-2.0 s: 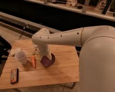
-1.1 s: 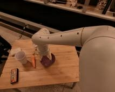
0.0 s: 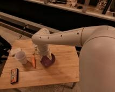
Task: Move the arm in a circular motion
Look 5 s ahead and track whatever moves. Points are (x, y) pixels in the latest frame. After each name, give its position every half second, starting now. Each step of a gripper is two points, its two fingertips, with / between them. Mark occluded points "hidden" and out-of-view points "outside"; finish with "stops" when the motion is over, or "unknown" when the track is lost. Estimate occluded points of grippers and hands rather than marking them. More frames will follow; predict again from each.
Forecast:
robot's right gripper: (40, 61)/(51, 60) (40, 61)/(51, 60) (40, 61)/(51, 60) (40, 61)/(51, 60) (39, 59)/(50, 57) (39, 58)/(50, 55) (39, 54)/(51, 51) (40, 49)/(51, 47) (40, 46)/(51, 44) (44, 46)/(56, 44) (54, 43)/(66, 43)

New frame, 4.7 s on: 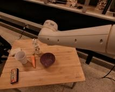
robot's right gripper: (49, 46)/(60, 45) (56, 40)/(68, 39) (50, 29)/(62, 27) (30, 23)/(41, 19) (7, 36)/(19, 29) (19, 55)/(29, 46) (33, 65)/(43, 57) (48, 54)/(59, 50) (51, 37)/(62, 35) (34, 27)/(46, 23) (12, 37)/(24, 30)

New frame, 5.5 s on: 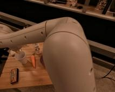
robot's right gripper: (19, 55)/(29, 47) (39, 63)/(48, 55) (53, 56)/(62, 51) (51, 39)/(61, 36) (33, 36)/(43, 31) (22, 45)/(32, 38) (30, 58)/(38, 50) (43, 63)/(52, 55) (60, 54)/(70, 50) (58, 41)/(68, 37) (41, 35)/(51, 31)

